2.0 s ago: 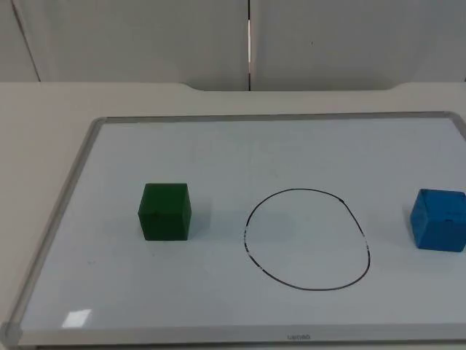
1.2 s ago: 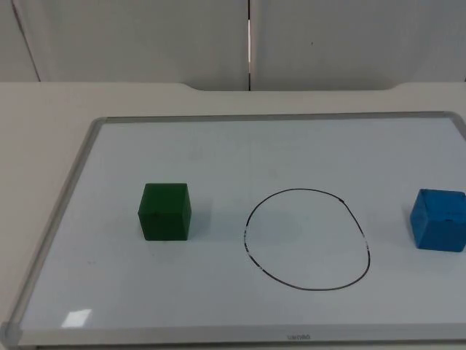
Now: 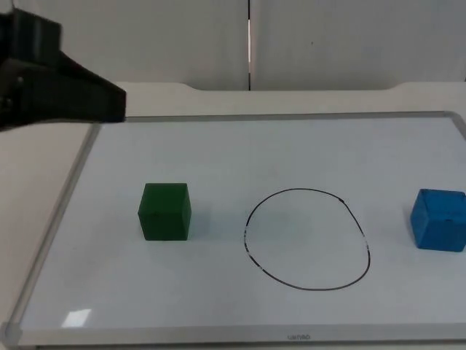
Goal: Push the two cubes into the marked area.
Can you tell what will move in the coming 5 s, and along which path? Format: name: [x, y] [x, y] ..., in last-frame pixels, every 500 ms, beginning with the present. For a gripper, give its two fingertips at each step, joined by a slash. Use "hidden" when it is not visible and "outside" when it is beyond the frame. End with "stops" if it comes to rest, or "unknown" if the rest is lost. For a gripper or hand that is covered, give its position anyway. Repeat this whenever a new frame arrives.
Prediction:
green cube: [165, 211] [165, 211] [165, 211] [165, 211] [165, 211] [165, 211] [170, 212] [182, 214] [195, 217] [202, 218] [210, 220]
robot's left gripper: [125, 115]/[125, 115] [124, 169]/[124, 169] [117, 183]/[117, 183] [106, 201]/[106, 201] [120, 208]/[120, 208] [129, 218]/[129, 218] [153, 211]/[153, 211] [163, 215]/[163, 215] [176, 218]/[176, 218] [179, 220]/[179, 220] [190, 205]/[190, 205]

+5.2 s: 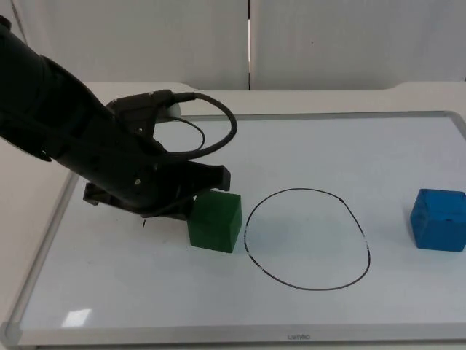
green cube: [215, 222] [233, 228] [239, 231] [251, 234] [261, 238] [264, 238] [275, 236] [285, 234] stops
robot's left gripper: [194, 215]/[194, 215] [211, 222]/[211, 222] [216, 227]/[216, 227] [228, 237]/[228, 237] [231, 261]/[231, 261] [239, 270]/[239, 270] [251, 252]/[251, 252] [259, 243]/[259, 243] [257, 240]/[257, 240] [257, 166]/[257, 166] outside

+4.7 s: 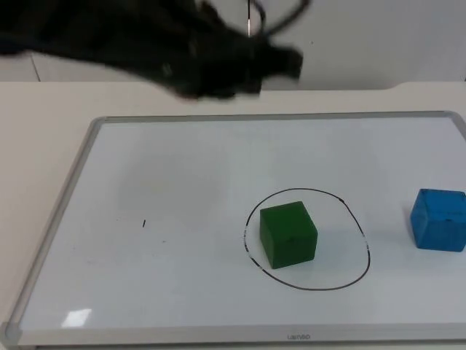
robot's left gripper: [260, 81]/[260, 81] outside outside outside outside outside outside outside stops

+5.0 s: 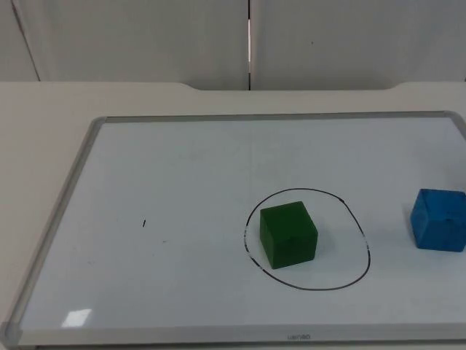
blue cube: [441, 220] [441, 220] [441, 220] [423, 221] [423, 221] [418, 222] [404, 223] [382, 223] [371, 222] [365, 221] [353, 224]
robot's right gripper: outside outside outside outside outside outside [462, 215]/[462, 215] [436, 221]/[436, 221] [427, 219]/[427, 219] [418, 213]/[418, 213] [397, 206]/[397, 206]

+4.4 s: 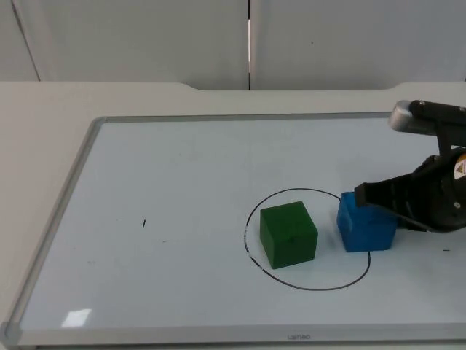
blue cube: [368, 221] [355, 223] [343, 226] [331, 228] stops
robot's right gripper: [420, 212]/[420, 212] [397, 206]/[397, 206] [383, 211]/[383, 211] [441, 176]/[442, 176] outside outside outside outside outside stops

